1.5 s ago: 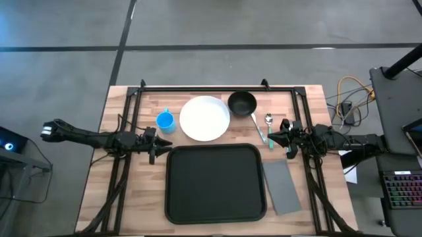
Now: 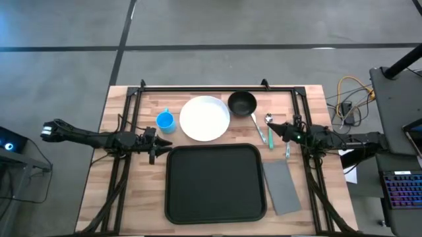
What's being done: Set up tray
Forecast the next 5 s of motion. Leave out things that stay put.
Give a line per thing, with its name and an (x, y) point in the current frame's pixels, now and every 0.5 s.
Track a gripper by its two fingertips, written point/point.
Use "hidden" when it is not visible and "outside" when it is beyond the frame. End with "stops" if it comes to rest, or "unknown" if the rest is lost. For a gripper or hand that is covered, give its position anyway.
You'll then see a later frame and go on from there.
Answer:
blue mug: (166, 122) (166, 122) (166, 122) (166, 122) (166, 122) (166, 122) (166, 122) (166, 122) (165, 123) (167, 132) (176, 151)
robot's left gripper: (172, 145)/(173, 149) (172, 137)/(174, 138) (166, 117)/(168, 118) (153, 115)/(157, 117) (146, 118)/(154, 119) (148, 114)/(155, 114) (155, 118)/(161, 118) (158, 118)/(160, 118) (158, 119)/(158, 119) (159, 127)/(159, 127) (166, 151)/(166, 151)
robot's right gripper: (267, 124)/(267, 124) (276, 109)/(276, 109) (268, 111)/(268, 111) (256, 115)/(257, 116) (255, 116)/(262, 115) (256, 121)/(264, 121) stops

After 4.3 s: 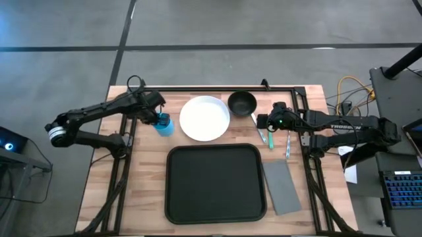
blue mug: (164, 125) (172, 144) (179, 158) (179, 162) stops
robot's left gripper: (155, 123)/(156, 123) (163, 141)/(163, 141) (172, 160)/(173, 160) (173, 163)/(173, 163) (171, 165)/(171, 165) (169, 167)/(173, 167) (160, 161)/(164, 161) (161, 159)/(165, 160) (155, 147)/(159, 148) (151, 143)/(155, 144) (151, 143)/(155, 144)
robot's right gripper: (258, 119)/(265, 119) (258, 120)/(265, 119) (259, 119)/(266, 118) (259, 120)/(266, 118) (254, 125)/(261, 123) (251, 125)/(256, 121) (237, 127)/(241, 119) (231, 132)/(232, 123) (227, 136)/(224, 127) (224, 139)/(220, 132) (221, 137)/(219, 132)

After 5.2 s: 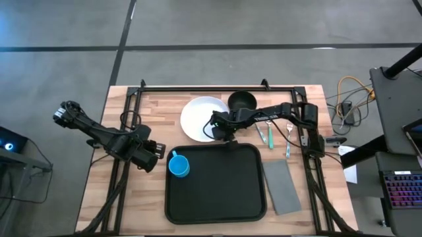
white plate: (206, 119) (216, 111) (209, 122) (221, 140) (224, 172) (215, 185) (214, 187) stops
black bowl: (242, 104) (254, 104) stops
robot's left gripper: (151, 143)/(155, 144) (152, 143)/(155, 144) (158, 142)/(162, 142) (166, 148)/(169, 149) (168, 168)/(171, 170) (170, 176)/(173, 179) (171, 175)/(173, 178) (170, 176)/(173, 179) (170, 177)/(173, 179) (169, 169)/(172, 171) (165, 161)/(168, 163)
robot's right gripper: (222, 138)/(221, 135) (218, 132)/(218, 132) (218, 141)/(218, 141) (230, 160)/(230, 160) (234, 202)/(234, 202) (229, 211)/(229, 211) (230, 215)/(229, 212) (226, 202)/(228, 195) (238, 140)/(242, 135) (246, 114)/(252, 107) (241, 118)/(247, 111)

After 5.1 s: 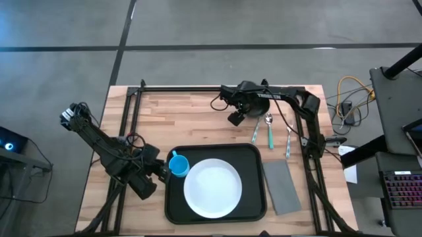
black bowl: (255, 104) (254, 105) (231, 132) (224, 179) (216, 183) (211, 187) stops
robot's left gripper: (165, 161)/(168, 163) (164, 161)/(167, 163) (164, 161)/(167, 163) (169, 169)/(172, 171) (167, 182)/(170, 184) stops
robot's right gripper: (241, 118)/(247, 112) (244, 116)/(245, 116) (231, 148)/(231, 148) (223, 197)/(223, 197) (218, 201)/(218, 201) (215, 206)/(214, 201) (224, 172)/(226, 168) (252, 167)/(255, 164) (275, 199)/(280, 195) (273, 199)/(281, 195) (271, 196)/(278, 192)

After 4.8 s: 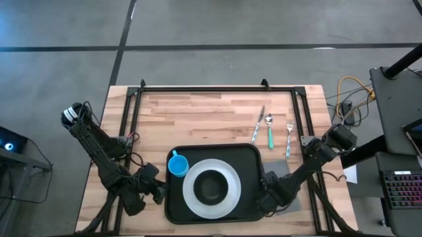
gray napkin: (282, 187) (281, 184) (279, 183) (271, 187) (259, 188) (249, 190) stops
robot's right gripper: (270, 197)/(278, 193) (271, 191)/(277, 188) (273, 187)/(274, 187) (261, 186)/(261, 186) (246, 194)/(246, 194) (241, 201)/(241, 201) (238, 196)/(240, 195) (236, 195)/(241, 191) (256, 166)/(264, 163) (280, 151)/(286, 151) (284, 141)/(291, 141)

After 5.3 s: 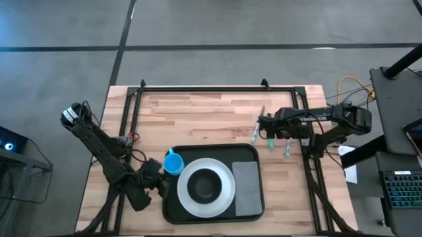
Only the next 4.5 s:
fork with teal handle: (289, 139) (289, 139) (287, 138) (283, 136) (272, 146) (256, 170) (243, 186) stops
robot's right gripper: (286, 137)/(291, 137) (287, 137)/(293, 138) (287, 137)/(291, 138) (284, 134)/(284, 134) (272, 135)/(272, 135) (254, 171)/(255, 171) (240, 183)/(241, 183) (238, 185)/(241, 185) (242, 165)/(246, 164) (253, 135)/(257, 135)

